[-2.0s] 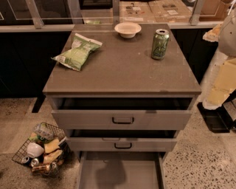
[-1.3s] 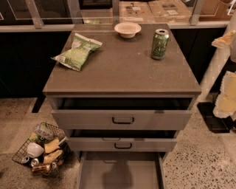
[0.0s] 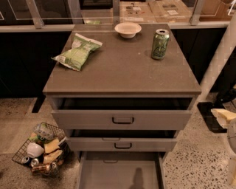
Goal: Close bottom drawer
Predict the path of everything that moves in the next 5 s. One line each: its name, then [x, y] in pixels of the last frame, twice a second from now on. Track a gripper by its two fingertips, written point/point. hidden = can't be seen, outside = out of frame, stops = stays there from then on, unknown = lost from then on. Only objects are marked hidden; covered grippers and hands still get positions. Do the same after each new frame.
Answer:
robot gripper with yellow fingers: [212, 110]/[230, 184] [209, 111]/[225, 181] [204, 119]/[217, 183] [197, 130]/[206, 187] [190, 141]/[198, 188] [179, 159]/[187, 188] [177, 166]/[185, 188] [176, 169]/[184, 188] [174, 180]/[181, 188] outside outside

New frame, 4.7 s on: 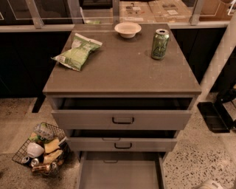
grey drawer with black handle: [121, 176] [121, 176] [121, 176] [121, 176] [121, 176] [121, 176] [121, 176] [121, 176] [121, 176] [121, 171] [121, 164]

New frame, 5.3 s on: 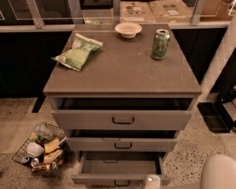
grey drawer with black handle: [121, 159] [121, 156] [121, 155] [121, 155] [121, 155] [121, 155] [121, 155] [121, 154] [121, 152] [121, 149] [121, 147]
robot gripper with yellow fingers: [141, 185]/[145, 188] [140, 181]/[143, 188] [140, 179]/[143, 188] [140, 178]/[143, 188] [141, 178]/[144, 188] [142, 178]/[145, 188] [143, 179]/[145, 188] [140, 177]/[143, 188] [139, 174]/[141, 188] [138, 171]/[141, 186] [138, 168]/[140, 183]

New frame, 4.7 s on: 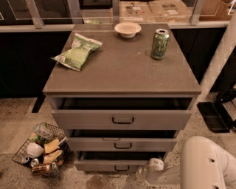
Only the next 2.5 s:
robot gripper with yellow fingers: [138, 169]/[140, 185] [138, 167]/[140, 181] [137, 164]/[140, 177] [137, 163]/[140, 175] stops

